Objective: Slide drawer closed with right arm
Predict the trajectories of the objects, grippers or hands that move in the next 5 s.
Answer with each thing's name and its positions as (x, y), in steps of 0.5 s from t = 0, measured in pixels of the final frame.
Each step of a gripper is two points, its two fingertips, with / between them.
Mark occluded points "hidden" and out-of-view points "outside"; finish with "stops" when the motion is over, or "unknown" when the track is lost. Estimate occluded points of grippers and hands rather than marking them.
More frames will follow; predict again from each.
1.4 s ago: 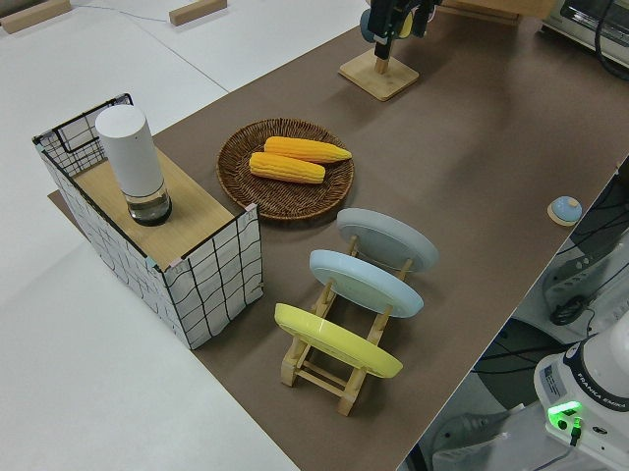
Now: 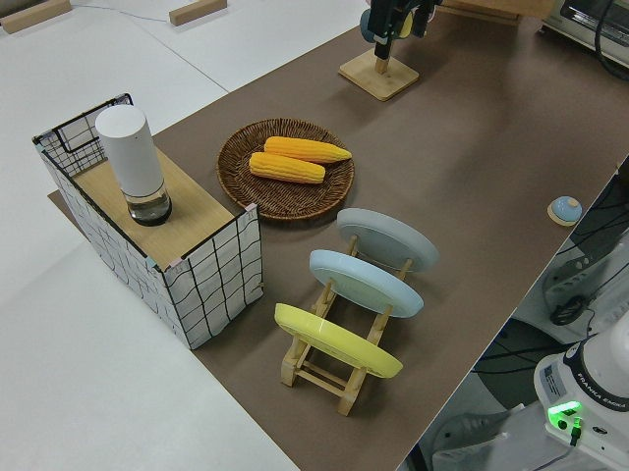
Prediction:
black robot gripper: outside outside outside outside outside outside outside (504, 10)/(509, 11) (497, 13)/(502, 15) (492, 16)/(497, 17) outside

